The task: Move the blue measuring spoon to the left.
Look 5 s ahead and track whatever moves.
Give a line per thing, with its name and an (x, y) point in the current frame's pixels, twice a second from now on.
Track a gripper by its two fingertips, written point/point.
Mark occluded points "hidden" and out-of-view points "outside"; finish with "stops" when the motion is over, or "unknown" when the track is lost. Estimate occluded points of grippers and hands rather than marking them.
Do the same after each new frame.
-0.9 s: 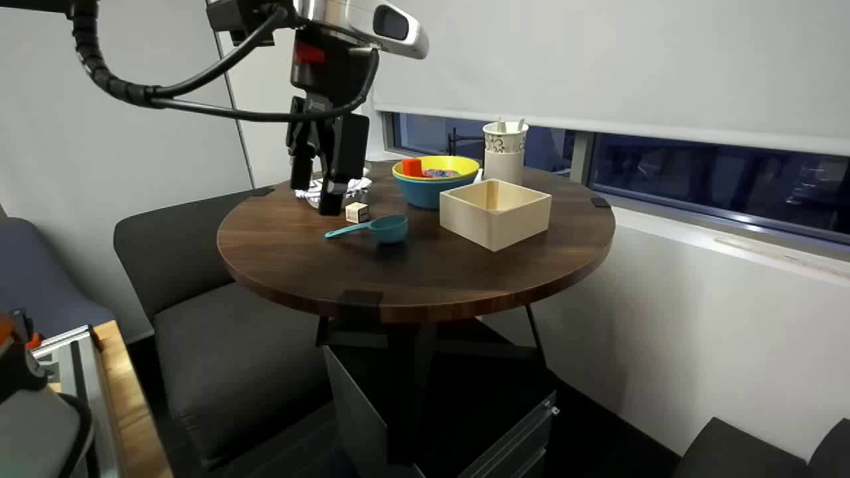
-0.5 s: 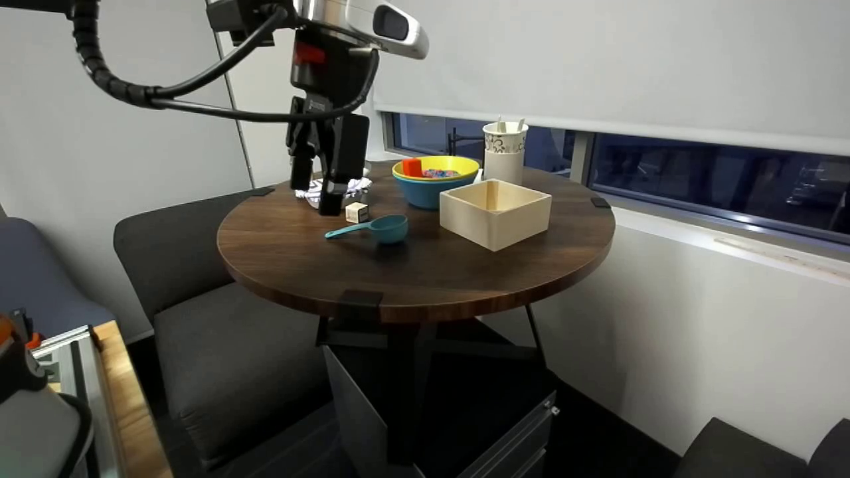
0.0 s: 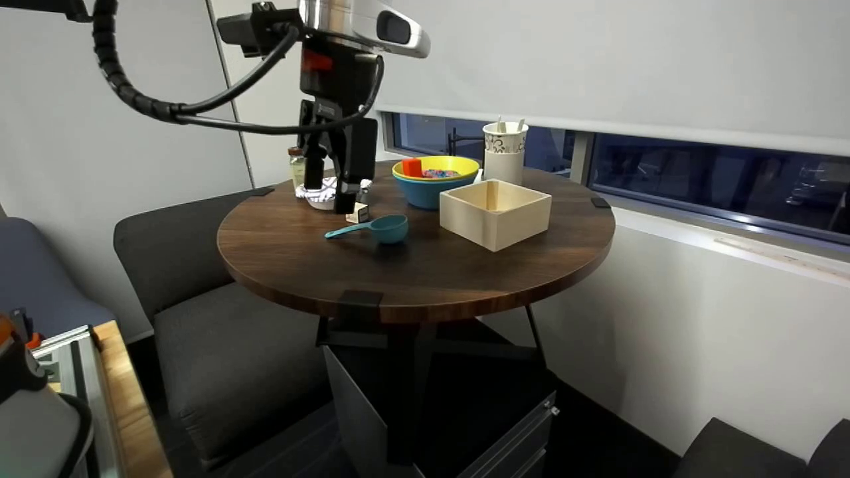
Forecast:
blue measuring spoon: (375, 230) (375, 230) (375, 230) (374, 230) (372, 220) (360, 181) (350, 139) (368, 137) (386, 141) (403, 162) (403, 177)
gripper: (342, 214)/(313, 191) (377, 222)/(349, 200) (403, 231)/(376, 210) (400, 237)/(388, 227) (395, 234)/(393, 233) (386, 189)/(385, 188) (364, 132)/(363, 131) (382, 122)/(381, 121) (408, 144)/(407, 143) (424, 162)/(423, 161) (424, 168)/(418, 166)

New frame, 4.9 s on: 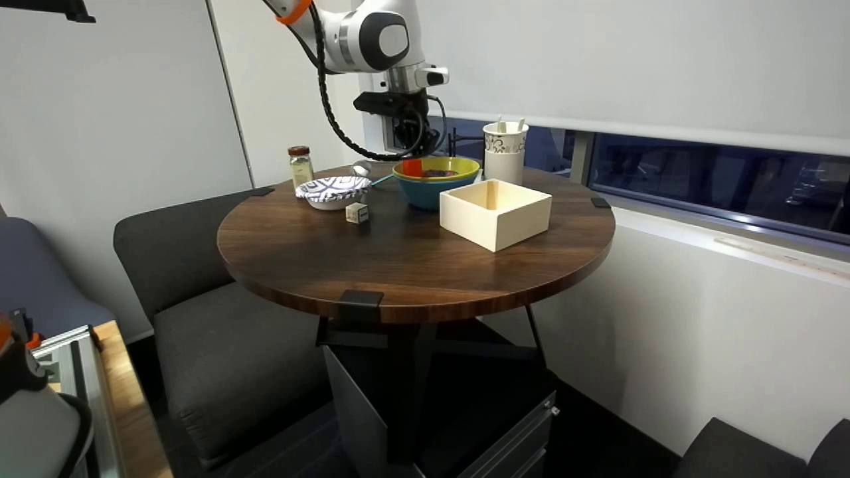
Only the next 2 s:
gripper: (423, 168)/(420, 167) (432, 152)/(413, 148) (443, 114)/(414, 114) (446, 78)/(415, 83) (441, 71)/(407, 76)

